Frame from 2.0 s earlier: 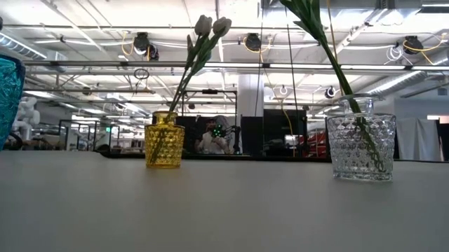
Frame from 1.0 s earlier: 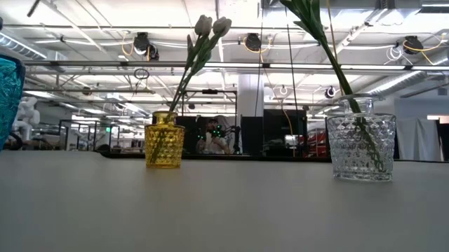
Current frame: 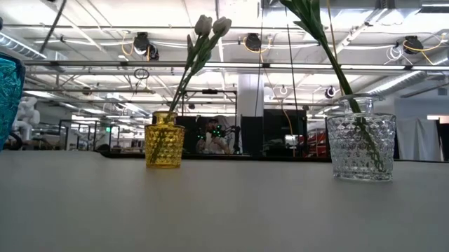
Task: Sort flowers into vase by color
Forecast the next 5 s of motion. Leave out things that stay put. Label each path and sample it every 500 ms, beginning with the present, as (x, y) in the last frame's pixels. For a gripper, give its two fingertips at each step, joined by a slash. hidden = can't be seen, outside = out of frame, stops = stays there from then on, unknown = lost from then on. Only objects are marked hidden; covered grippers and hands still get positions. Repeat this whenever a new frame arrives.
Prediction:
robot's right gripper: outside (349, 13)/(351, 20) stops

